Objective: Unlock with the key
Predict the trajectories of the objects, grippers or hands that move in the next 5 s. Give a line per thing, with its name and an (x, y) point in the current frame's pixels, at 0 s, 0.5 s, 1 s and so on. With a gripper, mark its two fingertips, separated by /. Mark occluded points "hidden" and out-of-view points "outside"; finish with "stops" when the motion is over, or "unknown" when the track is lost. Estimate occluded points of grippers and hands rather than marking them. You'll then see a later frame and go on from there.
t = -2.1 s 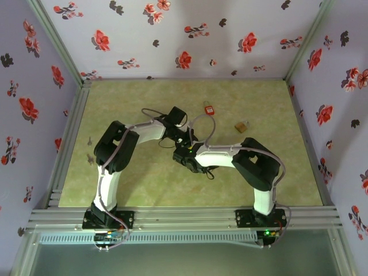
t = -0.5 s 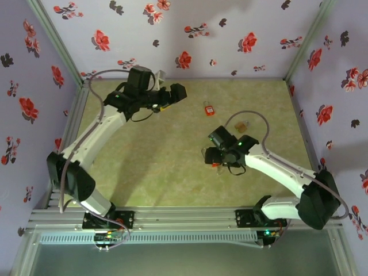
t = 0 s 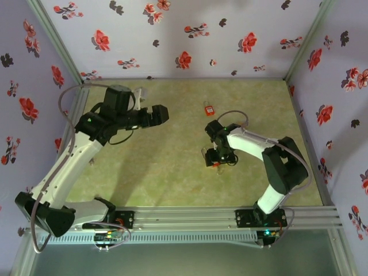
robot's left gripper: (150, 119)/(168, 114) (139, 130)/(158, 124) (129, 138)/(147, 129) (106, 150)/(121, 134) (95, 172)/(101, 153) (91, 172)/(90, 156) (90, 169)/(88, 157) (92, 171)/(90, 160) (92, 167)/(91, 157) (92, 167)/(92, 160) (93, 167)/(93, 163)
robot's right gripper: (211, 165)/(225, 163) (212, 163)/(220, 162) (211, 162)/(224, 163) (208, 147)/(227, 149) (207, 143)/(225, 143) (205, 142)/(223, 143) (202, 140)/(219, 141) stops

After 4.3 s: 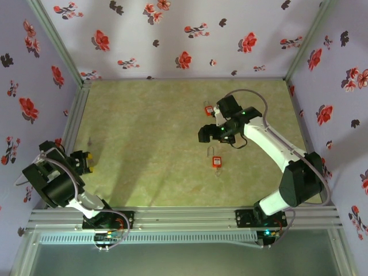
robot's left gripper: (92, 167)/(91, 159) (93, 167)/(92, 162) (93, 166)/(93, 165) (93, 162)/(93, 162) (95, 166)/(96, 159) (90, 166)/(91, 157) (88, 164)/(92, 155) (90, 164)/(95, 158) (91, 163)/(93, 161) (94, 163)/(94, 163) (104, 159)/(104, 159)
robot's right gripper: (202, 140)/(218, 141) (201, 141)/(218, 143) (200, 139)/(215, 140) (199, 138)/(214, 140) (199, 137)/(213, 139) stops

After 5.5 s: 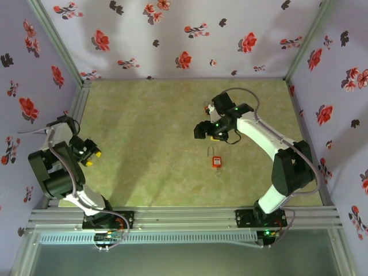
bunch of silver keys: hidden hidden (89, 157) (90, 158) (95, 160) (119, 146) hidden (178, 119) hidden (199, 137) (200, 137)
robot's left gripper: (92, 163)/(98, 157) (86, 159)/(92, 154) (87, 159)/(93, 154) (90, 160)/(92, 158) (94, 162)/(94, 162) (117, 145)/(117, 145) (150, 124)/(150, 124) (180, 112)/(180, 112) (187, 105)/(187, 105) (191, 114)/(191, 114) (182, 121)/(190, 118)
robot's right gripper: (197, 137)/(211, 139) (197, 138)/(211, 140) (197, 139)/(211, 140) (197, 139)/(211, 141) (197, 139)/(211, 141) (198, 133)/(212, 137) (191, 122)/(203, 131) (186, 112)/(190, 127) (188, 105)/(189, 121) (193, 104)/(192, 119) (206, 111)/(214, 122)

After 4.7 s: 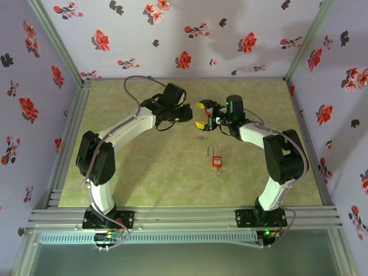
bunch of silver keys: (200, 137) (200, 137) (200, 137) (200, 138) (201, 139) (203, 135) (206, 114) (204, 116) (202, 116) (201, 120) (191, 140)
robot's left gripper: (189, 116)/(190, 115) (179, 126)/(188, 123) (174, 129)/(183, 124) (169, 132)/(178, 126) (167, 133)/(176, 128) (169, 132)/(177, 126) (190, 126)/(195, 118) (199, 115)/(201, 107) (201, 112)/(201, 112) (205, 109)/(206, 109) (193, 139)/(193, 139)
robot's right gripper: (197, 106)/(197, 121) (210, 126)/(219, 131) (206, 137)/(214, 138) (203, 138)/(210, 138) (204, 139)/(206, 139) (206, 141)/(207, 141) (209, 116)/(209, 116) (205, 116)/(205, 116) (204, 115)/(204, 115) (206, 111)/(210, 118) (215, 115)/(222, 122)

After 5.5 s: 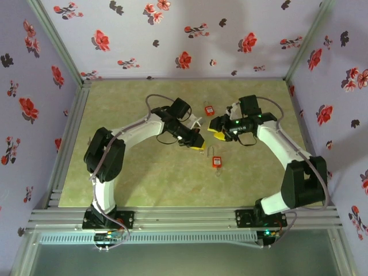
bunch of silver keys: (202, 151) (206, 133) (209, 128) (211, 125) (213, 122) (211, 118) (209, 125) (209, 125) (209, 125) hidden (213, 114)
robot's left gripper: (204, 148)/(204, 148) (208, 129)/(208, 129) (212, 123)/(212, 123) (215, 123)/(215, 123) (217, 120)/(219, 117) (207, 118)/(211, 113) (203, 129)/(209, 119) (209, 127)/(213, 116) (212, 122)/(212, 119) (212, 121)/(212, 121) (210, 116)/(210, 116)
robot's right gripper: (209, 129)/(214, 134) (214, 127)/(217, 130) (211, 129)/(213, 132) (209, 130)/(210, 131) (211, 129)/(211, 129) (212, 122)/(212, 122) (212, 123)/(212, 123) (209, 125)/(209, 125) (209, 126)/(209, 126) (209, 126)/(209, 126) (218, 113)/(222, 119)

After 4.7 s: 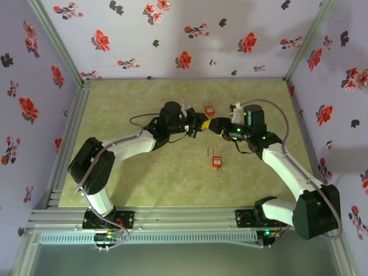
bunch of silver keys: hidden (213, 114) (213, 113) (214, 115) (215, 116) (216, 117) hidden hidden hidden (183, 119) (182, 119)
robot's left gripper: (211, 120)/(211, 120) (211, 114)/(211, 114) (213, 110)/(213, 110) (216, 111)/(216, 111) (216, 113)/(218, 111) (216, 115)/(217, 115) (215, 119)/(215, 118) (199, 121)/(199, 121) (184, 120)/(185, 120) (183, 123)/(183, 123) (182, 123)/(183, 123)
robot's right gripper: (207, 125)/(212, 129) (219, 104)/(221, 111) (216, 105)/(217, 110) (214, 106)/(215, 108) (214, 105)/(214, 105) (213, 106)/(213, 106) (212, 102)/(216, 109) (213, 110)/(225, 116) (206, 114)/(219, 114) (205, 112)/(217, 111) (206, 112)/(215, 111)

